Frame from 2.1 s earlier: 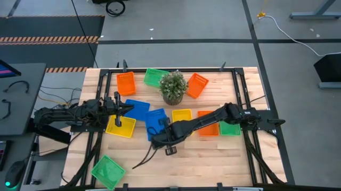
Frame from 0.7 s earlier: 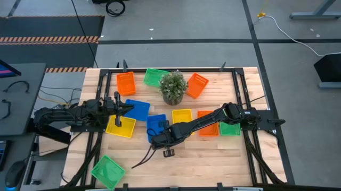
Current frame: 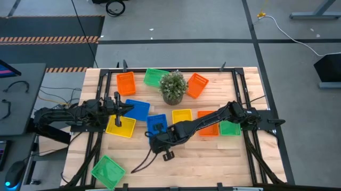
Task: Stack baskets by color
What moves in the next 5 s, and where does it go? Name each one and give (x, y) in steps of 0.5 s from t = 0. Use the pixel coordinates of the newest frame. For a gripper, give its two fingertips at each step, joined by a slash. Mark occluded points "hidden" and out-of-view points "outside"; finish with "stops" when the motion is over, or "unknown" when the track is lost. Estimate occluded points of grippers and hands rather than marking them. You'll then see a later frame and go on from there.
yellow plastic basket: (121, 126) (121, 126) (121, 126) (121, 126) (121, 126) (120, 126) (120, 126) (119, 126) (122, 126) (128, 130) (131, 133)
robot's right gripper: (157, 147)/(155, 143) (153, 154)/(152, 150) (138, 151)/(136, 146) (131, 138)/(129, 130) (140, 128)/(138, 122) (130, 146)/(127, 140) (131, 144)/(128, 137) (130, 138)/(129, 131) (131, 140)/(129, 134) (130, 149)/(128, 144) (137, 149)/(135, 145)

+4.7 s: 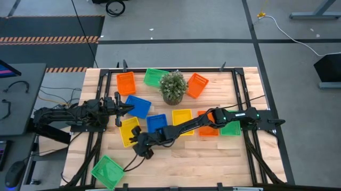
yellow plastic basket: (131, 132) (133, 136) (140, 147) (184, 122) stops
robot's left gripper: (135, 106)/(135, 107) (135, 106)/(135, 107) (135, 106)/(135, 107) (135, 106)/(135, 107) (135, 106)/(135, 107) (135, 106)/(135, 107) (135, 106)/(135, 107) (135, 106)/(135, 107) (125, 101)/(125, 102) (138, 103)/(138, 104) (139, 107)/(143, 111)
robot's right gripper: (133, 148)/(131, 143) (134, 149)/(133, 148) (144, 160)/(144, 160) (182, 135)/(182, 134) (185, 132)/(185, 132) (184, 135)/(184, 130) (179, 147)/(178, 139) (182, 150)/(180, 142) (186, 152)/(185, 144) (190, 155)/(190, 147) (193, 150)/(193, 143)

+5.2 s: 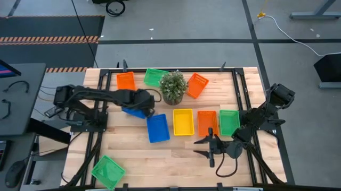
blue plastic basket: (136, 107) (139, 106) (141, 105) (146, 108) (158, 123) stops
robot's left gripper: (143, 103)/(148, 108) (147, 105)/(151, 108) (150, 109)/(150, 109) (156, 109)/(156, 109) (162, 132)/(162, 132) (164, 135)/(164, 135) (164, 134)/(164, 134) (164, 132)/(165, 135) (163, 128)/(166, 135) (161, 130)/(161, 132) (164, 136)/(165, 136)

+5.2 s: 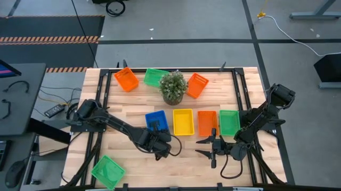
green plastic basket: (108, 172) (108, 172) (108, 172) (108, 172) (108, 172) (108, 172) (108, 172) (108, 172) (116, 171) (153, 167) (190, 162)
robot's left gripper: (164, 136)/(164, 137) (160, 136)/(160, 136) (151, 130)/(151, 131) (143, 128)/(144, 129) (125, 169)/(125, 170) (118, 181)/(124, 186) (123, 190)/outside (117, 179)/(123, 182) (122, 175)/(124, 177) (153, 175)/(153, 176) (189, 172)/(189, 172)
robot's right gripper: (195, 150)/(196, 142) (195, 150)/(196, 143) (195, 150)/(196, 143) (194, 149)/(195, 142) (190, 153)/(191, 146) (188, 149)/(189, 141) (184, 149)/(184, 141) (186, 152)/(185, 145) (195, 160)/(194, 152) (210, 162)/(210, 154) (220, 166)/(220, 159)

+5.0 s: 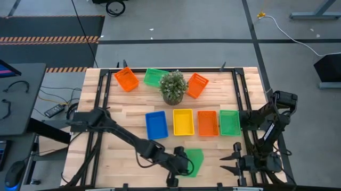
green plastic basket: (190, 162) (193, 160) (197, 160) (199, 160) (216, 153) (227, 132) (230, 124) stops
robot's left gripper: (189, 172)/(189, 172) (196, 172)/(195, 178) (172, 157)/(171, 165) (160, 156)/(161, 161) (153, 155)/(155, 160) (150, 154)/(152, 159) (151, 153)/(153, 157) (150, 153)/(152, 157) (151, 151)/(153, 156) (147, 144)/(148, 146) (150, 136)/(150, 136)
robot's right gripper: (220, 166)/(220, 159) (210, 173)/(208, 167) (206, 185)/(202, 176) (200, 178)/(199, 173) (215, 165)/(215, 165) (228, 136)/(228, 136) (228, 137)/(228, 135) (226, 141)/(227, 133) (240, 132)/(241, 130) (210, 119)/(211, 117) (190, 97)/(192, 93)

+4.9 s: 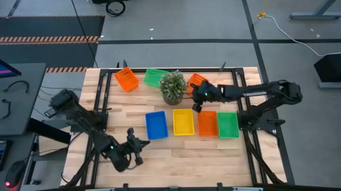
orange plastic basket: (196, 85) (196, 85) (202, 105) (207, 122) stops
robot's left gripper: (150, 142)/(150, 143) (150, 124)/(150, 124) (151, 125)/(151, 126) (151, 122)/(151, 123) (151, 123)/(151, 123) (152, 124)/(152, 124) (152, 124)/(152, 124) (150, 127)/(150, 127) (135, 94)/(135, 94) (126, 87)/(131, 89) (128, 88)/(132, 90)
robot's right gripper: (190, 98)/(191, 95) (190, 95)/(192, 91) (202, 108)/(202, 108) (210, 138)/(210, 138) (208, 133)/(208, 133) (209, 131)/(209, 128) (204, 129)/(205, 125) (202, 128)/(202, 127) (192, 130)/(192, 129) (189, 135)/(189, 135) (204, 142)/(204, 142)

